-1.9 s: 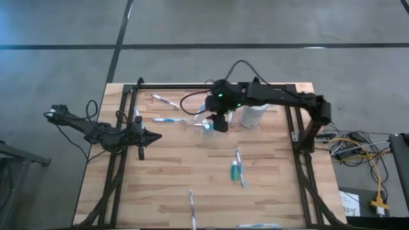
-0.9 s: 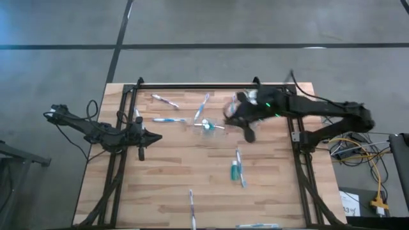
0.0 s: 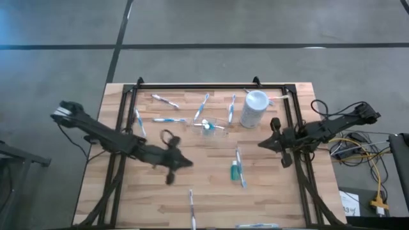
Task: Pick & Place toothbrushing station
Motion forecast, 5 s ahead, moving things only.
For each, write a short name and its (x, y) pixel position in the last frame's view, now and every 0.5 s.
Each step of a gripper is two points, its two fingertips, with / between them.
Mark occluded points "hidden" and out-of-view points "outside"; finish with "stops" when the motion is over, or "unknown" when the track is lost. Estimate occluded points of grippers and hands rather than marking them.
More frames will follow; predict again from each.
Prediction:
robot's left gripper: (194, 165)/(194, 167) (205, 160)/(205, 163) (177, 147)/(177, 147) (170, 151)/(170, 152) (167, 159)/(167, 160) (166, 161)/(166, 162) stops
robot's right gripper: (258, 146)/(258, 146) (253, 153)/(253, 153) (247, 161)/(247, 161) (231, 178)/(231, 178) (231, 172)/(231, 172) (237, 170)/(237, 170) (229, 164)/(229, 164) (238, 168)/(238, 168) (236, 170)/(236, 170) (222, 164)/(222, 164) (214, 177)/(214, 172)

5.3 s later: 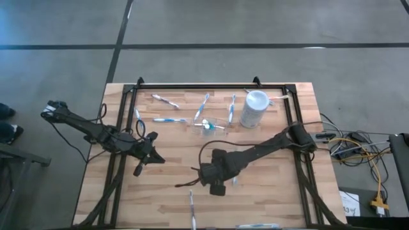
small teal mouthwash bottle: hidden hidden hidden hidden hidden hidden (193, 183) (201, 170) (198, 164) (197, 164) (195, 165)
robot's left gripper: (165, 162)/(164, 163) (165, 162)/(164, 163) (165, 162)/(164, 163) (165, 162)/(164, 163) (165, 162)/(165, 163) (167, 163)/(167, 164) (172, 161)/(172, 162) (182, 158)/(181, 164) (197, 157)/(195, 170) (198, 156)/(198, 169) (190, 155)/(188, 167)
robot's right gripper: (212, 179)/(213, 169) (215, 180)/(215, 169) (216, 177)/(215, 174) (213, 175)/(213, 172) (203, 178)/(203, 175) (190, 187)/(189, 184) (190, 187)/(189, 183) (199, 169)/(199, 165) (198, 166)/(198, 162) stops

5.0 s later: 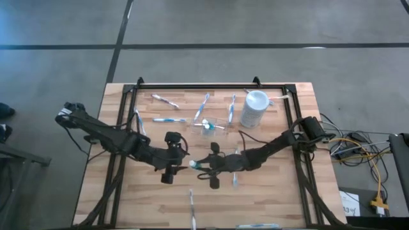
small teal mouthwash bottle: (195, 165) (194, 165) (194, 165) (194, 165) (194, 165) (195, 165) (194, 165) (189, 163) (184, 159) (179, 156) (177, 153)
robot's left gripper: (190, 155)/(188, 167) (191, 158)/(189, 170) (193, 157)/(191, 167) (192, 162)/(192, 166) (192, 162)/(191, 167) (192, 163)/(191, 167) (192, 163)/(191, 167) (189, 164)/(188, 169) (181, 159)/(180, 163) (175, 153)/(175, 157) (172, 153)/(171, 157)
robot's right gripper: (195, 167)/(195, 163) (194, 166)/(195, 162) (194, 166)/(194, 162) (194, 166)/(194, 162) (194, 166)/(195, 162) (194, 167)/(195, 161) (193, 168)/(194, 160) (193, 168)/(195, 157) (195, 169)/(197, 157) (197, 170)/(199, 159) (200, 174)/(202, 162)

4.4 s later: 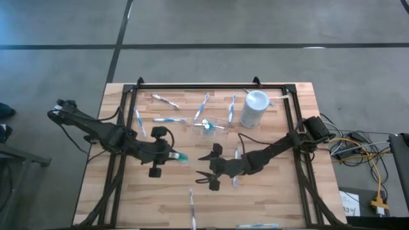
small teal mouthwash bottle: (180, 157) (177, 154) (178, 149) (188, 135) (197, 132) (203, 129) (203, 127) (203, 122) (211, 120) (210, 118) (207, 116)
robot's left gripper: (176, 153)/(176, 158) (172, 153)/(171, 157) (175, 146)/(175, 150) (185, 130)/(185, 134) (195, 127)/(196, 131) (199, 124)/(200, 128) (200, 124)/(200, 128) (200, 116)/(201, 119) (209, 115)/(209, 119) (199, 115)/(200, 119) (201, 111)/(201, 115)
robot's right gripper: (196, 170)/(198, 159) (199, 169)/(201, 159) (219, 178)/(220, 169) (229, 163)/(229, 163) (230, 164)/(230, 164) (230, 173)/(230, 173) stops

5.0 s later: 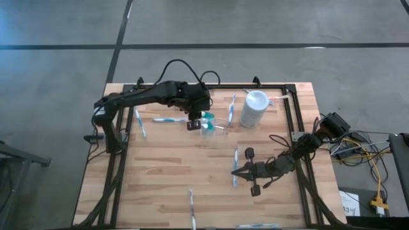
small teal mouthwash bottle: (207, 116) hidden hidden hidden hidden (209, 124) stops
robot's left gripper: (201, 111)/(201, 115) (200, 113)/(200, 117) (204, 115)/(204, 119) (206, 118)/(206, 121) (207, 116)/(206, 122) (206, 113)/(205, 120) (180, 113)/(180, 119) (166, 144)/(166, 144) (169, 149)/(169, 150) (169, 147)/(169, 148) (163, 143)/(163, 143)
robot's right gripper: (231, 173)/(231, 173) (231, 173)/(231, 173) (231, 173)/(231, 173) (231, 173)/(231, 173) (232, 173)/(232, 173) (232, 173)/(232, 173) (231, 173)/(231, 173) (231, 168)/(231, 168) (246, 149)/(246, 149) (245, 150)/(245, 150) (239, 156)/(239, 156)

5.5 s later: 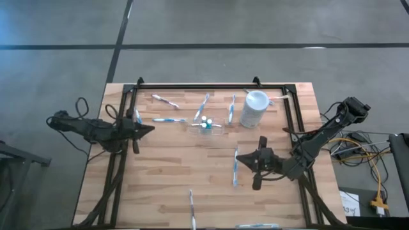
robot's left gripper: (157, 130)/(157, 130) (157, 127)/(157, 127) (158, 144)/(158, 144) (152, 133)/(152, 133) (152, 131)/(152, 131) (159, 124)/(159, 124) (170, 126)/(170, 126) (174, 126)/(174, 126) (174, 126)/(174, 126) (172, 128)/(173, 128) (168, 126)/(168, 126)
robot's right gripper: (236, 157)/(236, 157) (236, 152)/(236, 152) (230, 158)/(230, 158) (230, 175)/(230, 175) (238, 178)/(238, 178) (254, 147)/(254, 147) (256, 144)/(256, 144) (258, 148)/(258, 148) (259, 151)/(259, 151) (257, 159)/(257, 159) (259, 164)/(259, 164)

